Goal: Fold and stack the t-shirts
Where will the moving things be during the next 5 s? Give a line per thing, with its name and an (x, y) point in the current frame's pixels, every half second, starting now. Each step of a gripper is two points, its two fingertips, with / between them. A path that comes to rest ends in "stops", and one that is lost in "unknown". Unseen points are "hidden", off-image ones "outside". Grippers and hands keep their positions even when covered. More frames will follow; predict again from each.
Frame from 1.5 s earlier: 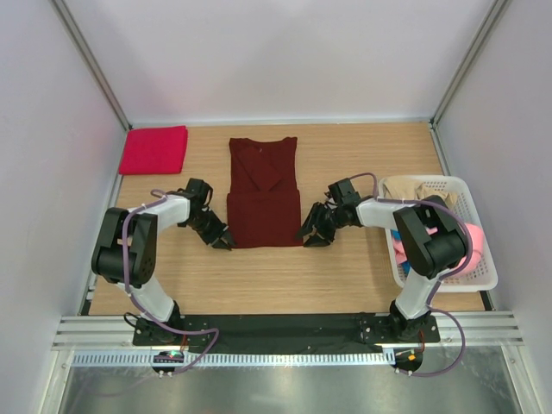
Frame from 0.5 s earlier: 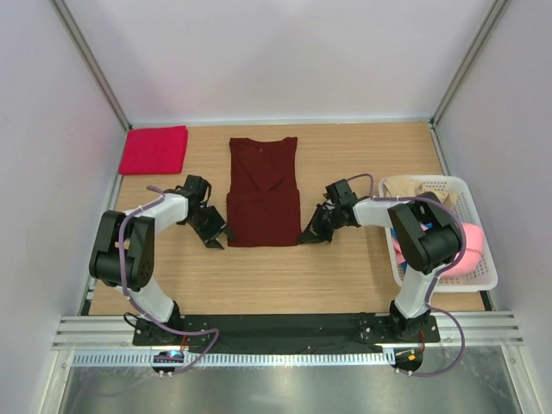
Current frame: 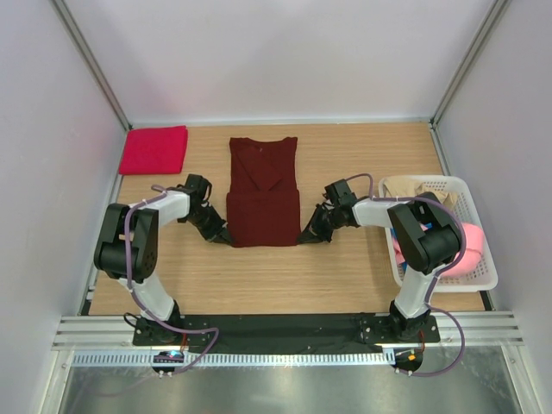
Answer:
dark maroon t-shirt: (264, 193) (264, 210) (264, 226) (264, 224) (263, 218) (263, 215) (263, 212) (263, 209) (262, 202) (260, 197) (260, 197)
robot's left gripper: (231, 243)/(232, 242) (227, 260)/(227, 260) (227, 280)/(227, 280) (222, 279)/(222, 278) (223, 231)/(223, 231) (226, 205)/(226, 205) (225, 191)/(225, 191) (228, 182)/(228, 182) (230, 175)/(230, 174) (208, 175)/(222, 163) (220, 214)/(235, 205)
robot's right gripper: (298, 242)/(298, 242) (298, 250)/(298, 250) (310, 275)/(310, 275) (313, 272)/(313, 272) (306, 230)/(306, 230) (304, 203)/(304, 203) (299, 188)/(299, 188) (297, 185)/(297, 185) (295, 174)/(297, 175) (300, 168)/(316, 177) (282, 204)/(301, 208)

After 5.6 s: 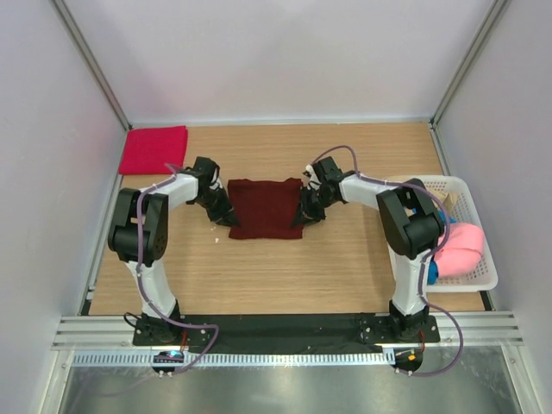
dark maroon t-shirt: (265, 210) (266, 230) (266, 230) (266, 230) (266, 230) (262, 228) (260, 227) (259, 223) (255, 217) (253, 216) (250, 213)
robot's left gripper: (237, 226)/(239, 225) (222, 237)/(235, 230) (223, 214)/(233, 211) (229, 208)/(233, 206) (231, 208)/(232, 208) (223, 203)/(224, 203) (220, 207)/(220, 207) (220, 201)/(220, 200) (215, 196)/(215, 196) (210, 203)/(210, 203) (203, 204)/(208, 201)
robot's right gripper: (293, 226)/(295, 226) (296, 224)/(314, 227) (291, 206)/(305, 208) (291, 201)/(301, 203) (293, 200)/(293, 200) (288, 193)/(288, 193) (285, 191)/(285, 191) (282, 184)/(282, 184) (274, 176)/(274, 176) (272, 181)/(272, 181) (270, 171)/(273, 173)

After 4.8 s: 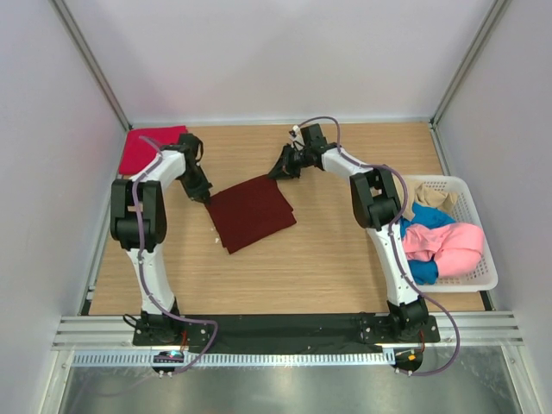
dark maroon t-shirt: (250, 213) (250, 213) (251, 213) (253, 210) (253, 210) (253, 210) (253, 210) (253, 210) (253, 210) (234, 206) (194, 183)
robot's left gripper: (207, 203)/(207, 203) (196, 190)/(204, 185) (222, 205)/(222, 205) (225, 202)/(226, 201) (210, 195)/(218, 189) (198, 214)/(215, 200) (199, 208)/(216, 196) (209, 202)/(222, 195) (216, 200)/(218, 199) (200, 193)/(200, 193) (172, 155)/(173, 155)
robot's right gripper: (269, 177)/(270, 178) (282, 151)/(288, 155) (248, 182)/(248, 182) (263, 174)/(263, 174) (274, 168)/(277, 171) (274, 212)/(274, 212) (276, 196)/(279, 198) (284, 184)/(287, 184) (288, 193)/(291, 193) (299, 208)/(302, 208) (298, 219)/(302, 220)

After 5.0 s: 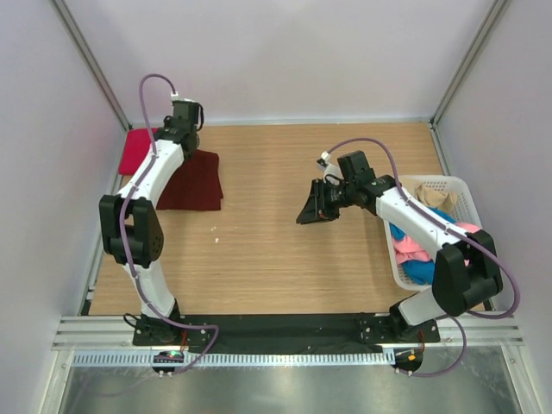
dark maroon t-shirt: (191, 181) (177, 168) (166, 156) (157, 146) (159, 144) (157, 145) (154, 144) (151, 144) stops
robot's left gripper: (169, 150)/(170, 150) (156, 136)/(157, 136) (150, 125)/(150, 125) (145, 114)/(146, 114) (147, 111)/(148, 111) (146, 112)/(147, 112) (137, 109)/(138, 109) (135, 109)/(136, 109) (130, 116)/(131, 116) (116, 122)/(139, 120) (116, 119)/(140, 117)
robot's right gripper: (297, 221)/(301, 222) (295, 224)/(298, 225) (294, 224)/(297, 225) (294, 223)/(297, 224) (294, 224)/(296, 225) (293, 227)/(296, 228) (292, 227)/(295, 228) (290, 228)/(293, 229) (288, 228)/(291, 229) (287, 228)/(290, 229) (288, 223)/(290, 224)

